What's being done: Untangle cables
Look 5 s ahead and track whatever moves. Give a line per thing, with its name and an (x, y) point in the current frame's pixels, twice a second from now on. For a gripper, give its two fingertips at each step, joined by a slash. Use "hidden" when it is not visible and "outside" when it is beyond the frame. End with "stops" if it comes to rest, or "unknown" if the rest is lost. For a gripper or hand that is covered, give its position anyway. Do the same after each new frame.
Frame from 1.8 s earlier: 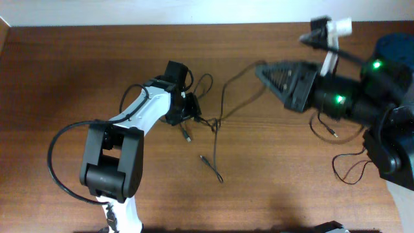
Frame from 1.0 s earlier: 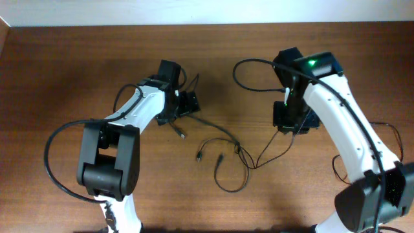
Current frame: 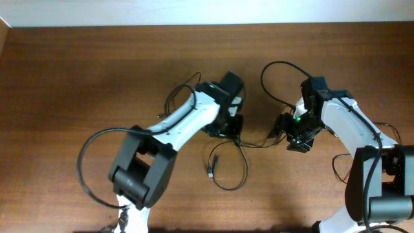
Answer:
thin black cable: (241, 149) (241, 149) (239, 145) (236, 140) (232, 138) (227, 140) (225, 141) (226, 134) (231, 126) (236, 128) (237, 131)
thick black cable: (191, 109) (191, 107) (195, 106) (204, 107) (201, 104) (192, 99) (189, 97) (188, 94) stops
robot's left gripper: (226, 136)/(239, 138) (239, 141)/(245, 142) (237, 138)/(237, 138) (232, 113)/(232, 113) (226, 124)/(226, 124) (217, 112)/(217, 112) (218, 111)/(218, 111) (218, 106)/(218, 106) (213, 104)/(213, 104) stops
robot's right gripper: (269, 137)/(286, 148) (265, 137)/(290, 152) (265, 137)/(290, 152) (265, 137)/(290, 152) (264, 131)/(287, 146) (234, 113)/(240, 122) (223, 108)/(227, 117) (226, 112)/(226, 112) (261, 100)/(261, 100) (278, 110)/(280, 116) (286, 119)/(305, 140)

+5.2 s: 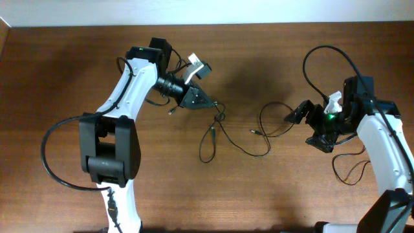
thin black cable: (237, 131) (238, 132) (237, 132) (236, 131) (236, 132) (235, 137) (233, 150) (240, 150) (251, 144) stops
thick black cable: (185, 92) (189, 95) (189, 96) (188, 96) (188, 96) (188, 96) (181, 96) (165, 94) (149, 89) (156, 95) (168, 103)
robot's left gripper: (212, 103)/(212, 103) (219, 104)/(226, 108) (226, 113)/(226, 113) (222, 108)/(222, 108) (219, 109)/(219, 109) (221, 110)/(221, 110) (206, 109)/(206, 109) (158, 59)/(158, 59) (140, 60)/(140, 60) (166, 108)/(184, 97) (211, 108)/(211, 108)
robot's right gripper: (286, 119)/(306, 140) (286, 119)/(306, 140) (286, 119)/(306, 140) (286, 117)/(305, 138) (235, 130)/(243, 128) (213, 138)/(213, 138) (217, 176)/(217, 176) (241, 142)/(241, 142) (273, 136)/(273, 136) (271, 136)/(271, 136) (269, 135)/(269, 135)

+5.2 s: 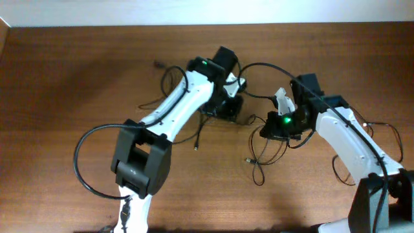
thin black cable: (252, 142) (252, 142) (252, 142) (250, 142) (248, 140) (248, 140) (248, 140) (247, 141) (246, 141) (248, 141) (239, 140)
robot's left gripper: (232, 118)/(234, 118) (247, 126)/(250, 127) (242, 120)/(251, 123) (251, 125)/(251, 125) (247, 123)/(247, 123) (249, 126)/(250, 127) (245, 124)/(249, 126) (250, 108)/(256, 105) (253, 120)/(254, 119) (254, 120)/(254, 120) (245, 134)/(245, 134)
robot's right gripper: (262, 134)/(262, 134) (260, 132)/(260, 132) (257, 131)/(257, 131) (254, 128)/(257, 129) (257, 126)/(263, 126) (251, 118)/(251, 117) (259, 116)/(259, 116) (260, 116)/(260, 116) (261, 116)/(261, 116) (253, 117)/(260, 115) (263, 110)/(268, 110)

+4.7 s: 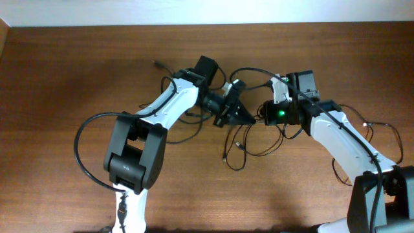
thin black cable: (250, 140) (230, 140) (230, 140) (229, 139) (231, 138) (231, 133) (230, 130) stops
robot's left gripper: (255, 122)/(255, 122) (223, 127)/(223, 127) (223, 125)/(223, 125) (223, 125)/(223, 125) (222, 126)/(222, 126) (219, 116)/(219, 116) (219, 113)/(232, 112) (209, 112)/(234, 116) (221, 101)/(246, 107) (228, 106)/(253, 114) (227, 106)/(252, 114)
robot's right gripper: (263, 111)/(265, 111) (300, 104)/(308, 105) (243, 124)/(253, 120) (233, 114)/(246, 111) (267, 105)/(279, 106) (277, 116)/(281, 117) (272, 117)/(277, 118) (262, 119)/(286, 123) stops

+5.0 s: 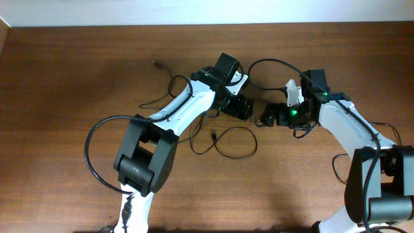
robot's left gripper: (227, 106)/(252, 114) (227, 106)/(252, 114) (226, 109)/(249, 117) (237, 113)/(237, 113) (236, 113)/(236, 113) (236, 113)/(236, 113) (236, 113)/(236, 113) (236, 112)/(236, 112) (234, 112)/(234, 112) (234, 112)/(234, 112) (221, 87)/(248, 95)
robot's right gripper: (262, 119)/(286, 123) (262, 119)/(286, 123) (262, 118)/(286, 121) (267, 118)/(280, 120) (272, 119)/(275, 120) (271, 120)/(276, 120) (271, 117)/(276, 117) (269, 119)/(275, 119) (262, 110)/(271, 111) (260, 120)/(260, 120) (263, 116)/(263, 116)

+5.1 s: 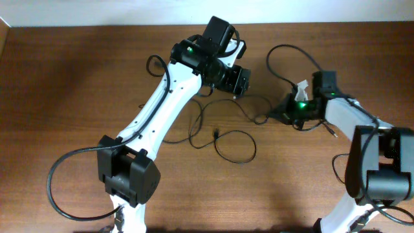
thin black cable: (230, 128) (231, 129) (231, 129) (232, 131) (233, 133) (232, 133) (233, 138) (235, 140) (235, 140) (239, 140) (244, 139)
robot's left gripper: (223, 81)/(247, 87) (253, 116)/(266, 116) (262, 115)/(270, 113) (260, 118)/(268, 114) (262, 116)/(271, 109) (262, 108)/(262, 108) (226, 118)/(226, 118) (221, 116)/(221, 116) (219, 120)/(219, 120) (241, 113)/(241, 113) (258, 122)/(258, 122)
robot's right gripper: (269, 113)/(269, 113) (271, 111)/(271, 111) (271, 112)/(271, 112) (271, 112)/(271, 112) (272, 112)/(272, 112) (271, 112)/(271, 112) (274, 131)/(274, 131) (271, 135)/(282, 141) (273, 135)/(276, 137) (292, 140)/(292, 140) (290, 134)/(290, 134)

